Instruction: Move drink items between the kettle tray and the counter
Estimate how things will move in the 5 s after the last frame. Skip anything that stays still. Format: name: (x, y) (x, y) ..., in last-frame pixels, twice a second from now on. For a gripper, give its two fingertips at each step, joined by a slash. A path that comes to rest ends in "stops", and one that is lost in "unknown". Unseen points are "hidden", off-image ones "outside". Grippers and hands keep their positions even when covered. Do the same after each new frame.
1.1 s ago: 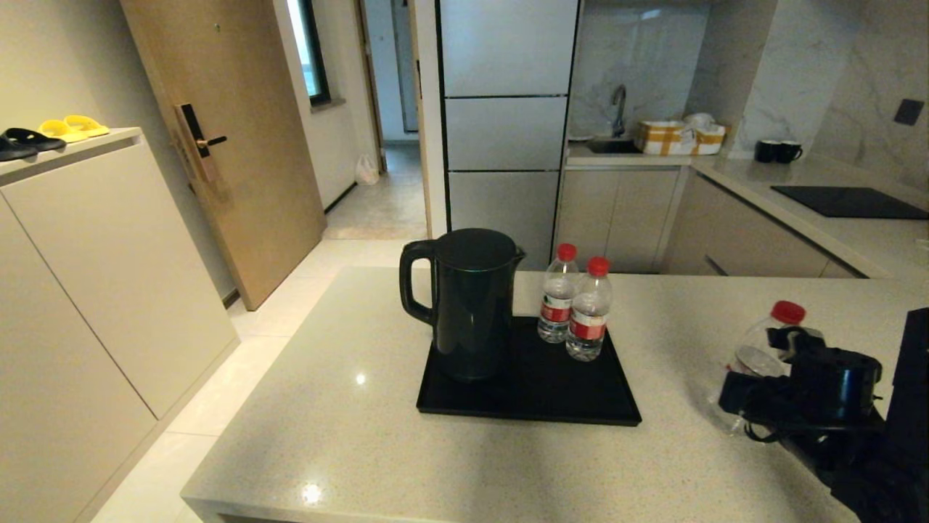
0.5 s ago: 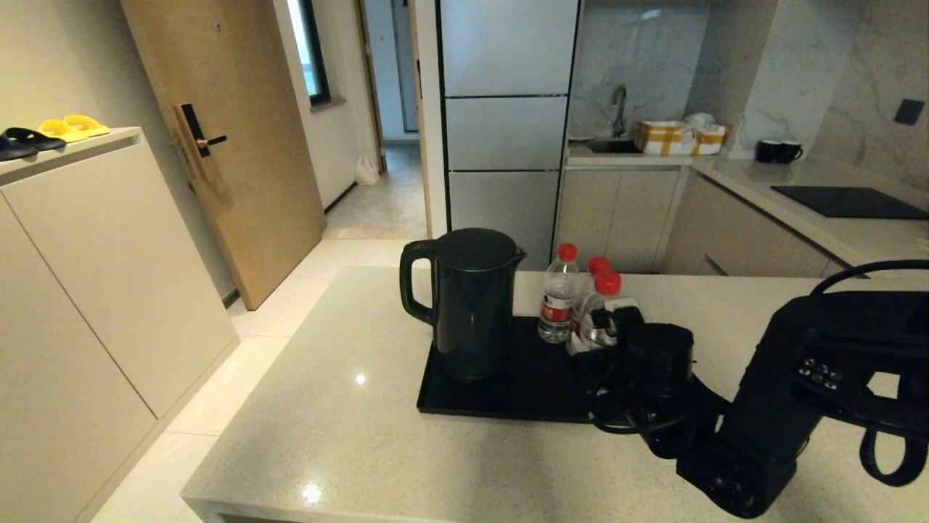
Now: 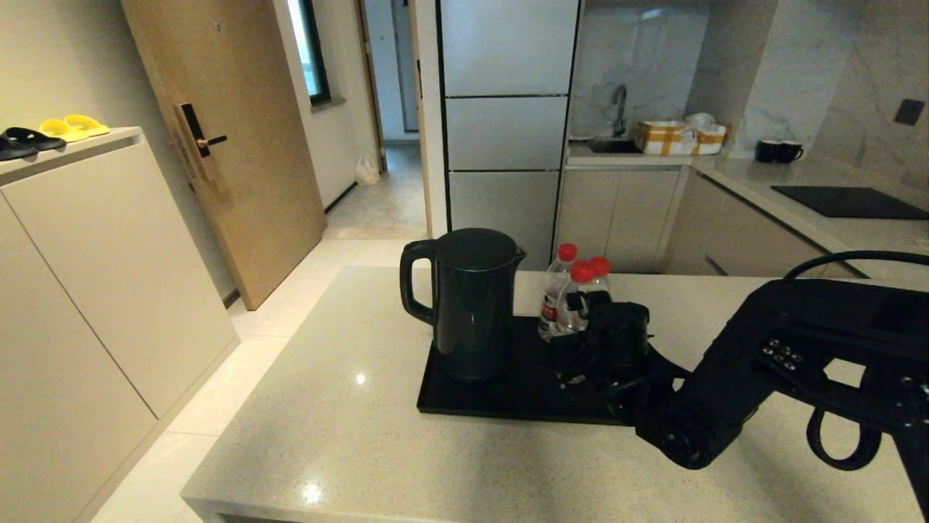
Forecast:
clear water bottle with red cap: (572, 318) (568, 333) (575, 337) stops
robot's right gripper: (552, 332)/(580, 328) (548, 344)/(582, 339) (545, 351)/(593, 342) (549, 366)/(603, 354) (658, 314)/(714, 311) outside outside outside outside outside outside

